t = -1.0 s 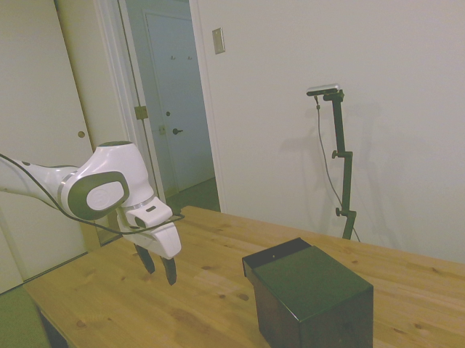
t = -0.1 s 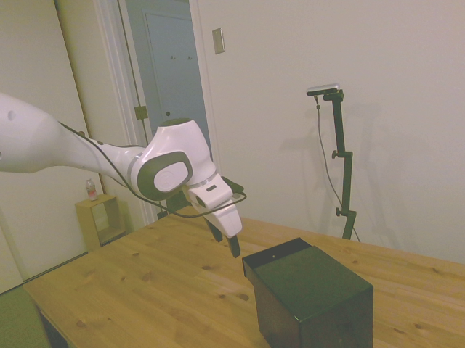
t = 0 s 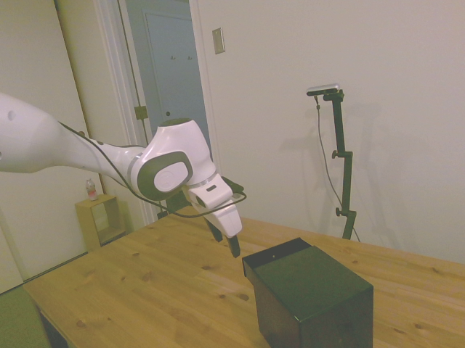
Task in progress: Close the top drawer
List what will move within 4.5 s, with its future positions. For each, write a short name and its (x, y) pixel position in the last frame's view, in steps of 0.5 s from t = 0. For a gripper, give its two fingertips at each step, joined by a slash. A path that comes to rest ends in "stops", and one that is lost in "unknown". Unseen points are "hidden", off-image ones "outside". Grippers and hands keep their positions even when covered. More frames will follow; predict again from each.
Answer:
black drawer: (297, 276) (297, 276) (297, 276) (297, 276) (297, 276) (298, 277) (303, 282) (309, 289) stops
gripper: (236, 254)/(221, 239) (258, 250)/(242, 235) (263, 245)/(249, 233) (258, 247)/(249, 238) (258, 248)/(257, 248) (261, 256)/(261, 256) (258, 264)/(258, 264) (259, 270)/(259, 270) (259, 273)/(259, 273) (262, 261)/(262, 261)

